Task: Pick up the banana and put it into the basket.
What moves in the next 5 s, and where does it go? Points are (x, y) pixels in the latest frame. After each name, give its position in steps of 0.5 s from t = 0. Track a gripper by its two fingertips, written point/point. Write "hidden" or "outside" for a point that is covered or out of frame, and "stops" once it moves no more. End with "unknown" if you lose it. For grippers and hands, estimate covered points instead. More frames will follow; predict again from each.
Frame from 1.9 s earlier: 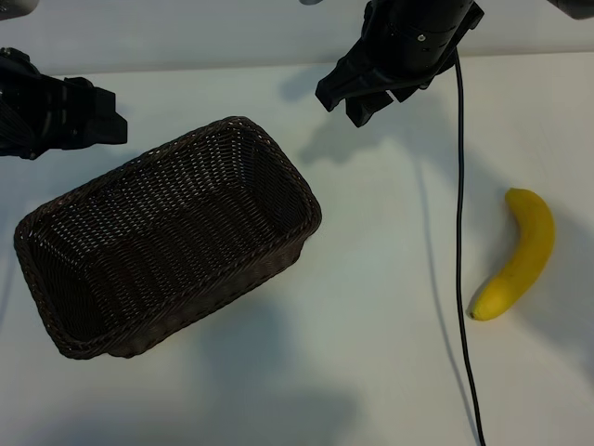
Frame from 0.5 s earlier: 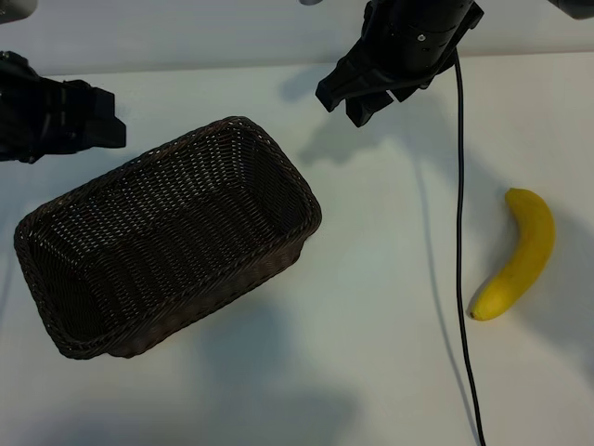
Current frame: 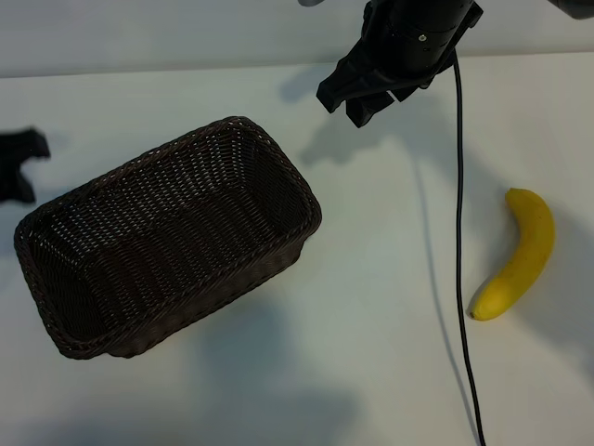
dark brown wicker basket: (168, 238) (168, 238) (168, 238) (168, 237) (169, 235) (169, 234) (209, 253) (238, 253) (239, 244) (236, 225) (239, 196)
robot's left gripper: outside/(28, 194) outside/(29, 258) outside/(45, 283) (21, 308)/(63, 281) (48, 320)/(83, 295) (65, 305)/(75, 298) (95, 299)/(105, 293) (125, 299)/(135, 295) (124, 266)/(135, 264) (111, 212)/(122, 211) (125, 205)/(135, 203)

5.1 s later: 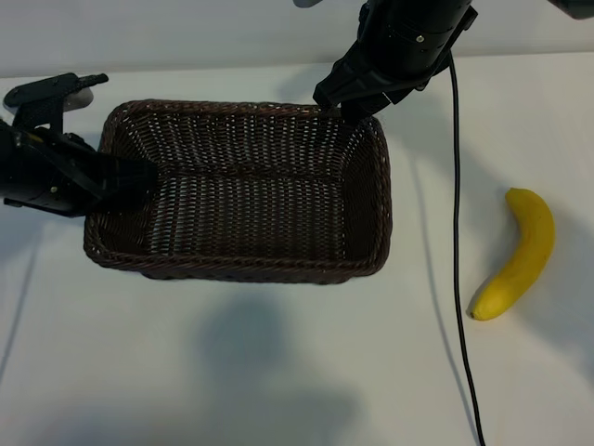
dark brown wicker basket: (239, 191) (259, 169) (267, 166) (268, 172) (271, 173) (274, 178) stops
robot's left gripper: (126, 201)/(137, 199) (147, 171)/(157, 170) (162, 180)/(172, 178) (165, 183)/(174, 180) (164, 186)/(180, 182) (158, 191)/(193, 180) (146, 188)/(183, 177) (127, 160)/(167, 150) (72, 157)/(119, 150) (52, 154)/(101, 147) (45, 149)/(95, 143)

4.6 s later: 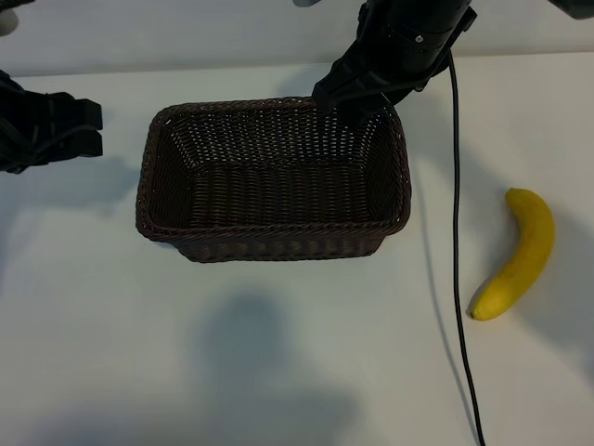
robot's left gripper: (47, 151)/(97, 144) (45, 149)/(95, 143) (45, 149)/(95, 143) (46, 148)/(96, 144) (83, 142)/(128, 137) (95, 142)/(139, 135) (106, 143)/(149, 137) stops
robot's right gripper: (352, 120)/(387, 98) (349, 121)/(384, 100) (392, 95)/(430, 71) (437, 30)/(483, 5) (481, 106)/(525, 87) (459, 116)/(502, 100) (508, 141)/(556, 127) (527, 196)/(574, 186) (522, 230)/(568, 224) (520, 227)/(566, 225) (518, 246)/(564, 244)

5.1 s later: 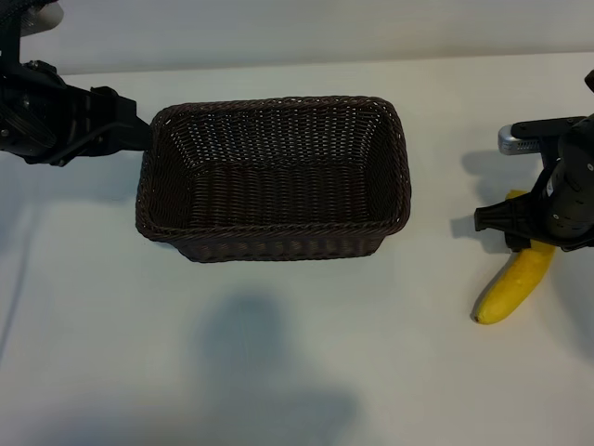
yellow banana: (524, 258) (528, 260) (532, 262) (538, 227) (529, 183) (498, 172) (454, 156) (427, 162) (396, 174) (332, 169) (309, 168)
robot's right gripper: (518, 246)/(564, 245) (514, 257)/(558, 256) (520, 258)/(552, 256) (523, 228)/(557, 224) (527, 171)/(562, 167) (477, 175)/(510, 167) (441, 143)/(471, 127) (411, 161)/(428, 133) (379, 181)/(393, 154) (314, 174)/(328, 147) (291, 176)/(301, 148)

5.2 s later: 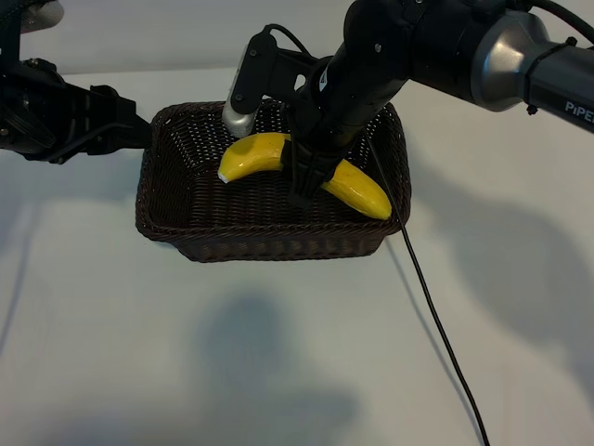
yellow banana: (307, 170) (286, 175) (282, 190) (276, 198) (270, 202) (265, 205) stops
robot's right gripper: (291, 176)/(301, 148) (271, 184)/(279, 154) (267, 203)/(274, 174) (267, 216)/(274, 188) (264, 213)/(274, 185) (262, 207)/(283, 165) (280, 154)/(310, 117) (332, 118)/(368, 87) (367, 121)/(405, 94) (375, 96)/(417, 68) (371, 97)/(413, 70)

